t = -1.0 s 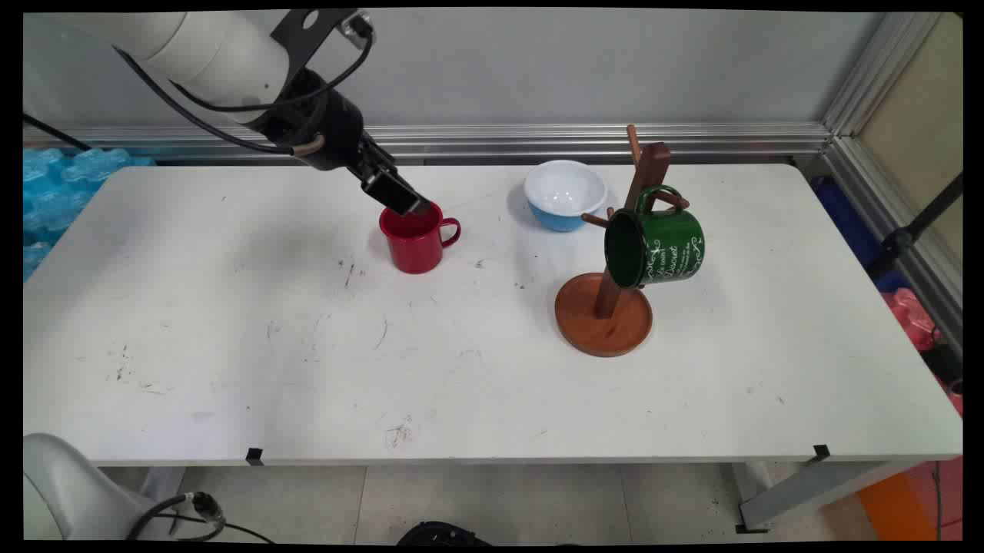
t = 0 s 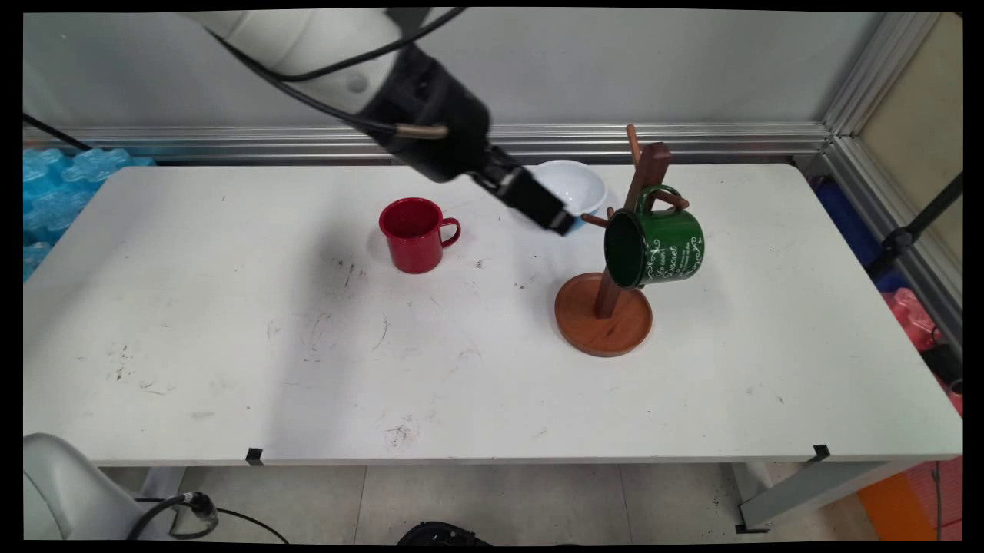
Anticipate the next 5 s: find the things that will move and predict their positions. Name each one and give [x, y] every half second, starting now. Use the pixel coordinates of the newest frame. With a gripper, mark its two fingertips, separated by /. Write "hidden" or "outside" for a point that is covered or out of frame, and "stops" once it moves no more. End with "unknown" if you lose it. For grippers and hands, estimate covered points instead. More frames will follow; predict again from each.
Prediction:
green mug with white lettering: [657, 244] [657, 244] [657, 244] [657, 244] [657, 244] [659, 246] [668, 247] [676, 245] [690, 244] [704, 251] [704, 263]
robot gripper: [567, 227]/[560, 220] [645, 247]/[629, 237] [680, 269]/[661, 253] [694, 280]/[670, 259] [703, 281]/[677, 258] [692, 273]/[682, 264] [688, 273]/[681, 267] [690, 268]/[684, 262] [706, 270]/[700, 264] [723, 278]/[716, 272] [720, 291]/[714, 285]

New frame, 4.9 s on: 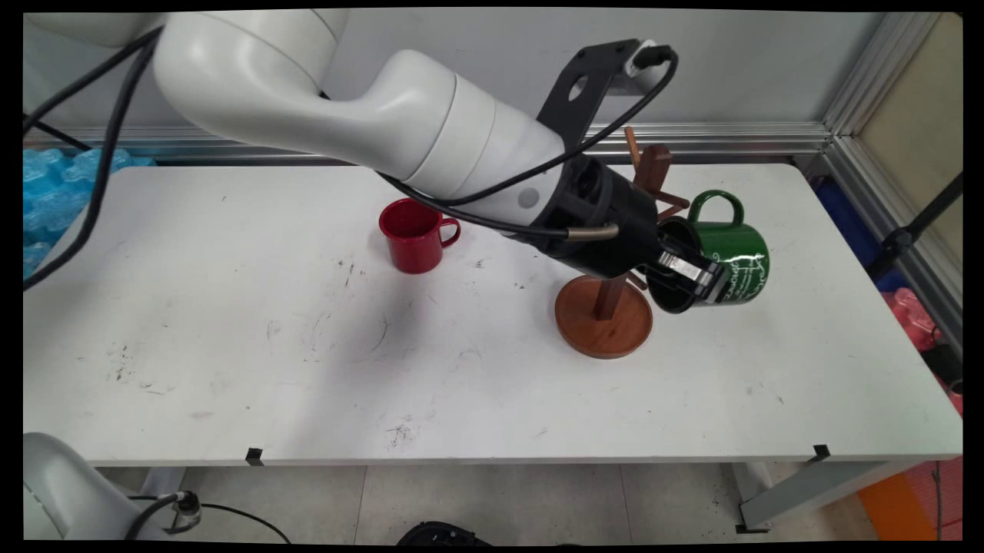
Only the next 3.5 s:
green mug with white lettering: [710, 261] [661, 276] [592, 284] [510, 289] [432, 295] [370, 304] [356, 313] [356, 315]
robot gripper: [727, 289]/[721, 283] [672, 304]/[667, 297] [598, 314]/[594, 306] [512, 318]/[509, 309] [429, 320]/[428, 311] [362, 329]/[363, 319] [346, 336]/[347, 327] [349, 339]/[351, 330]

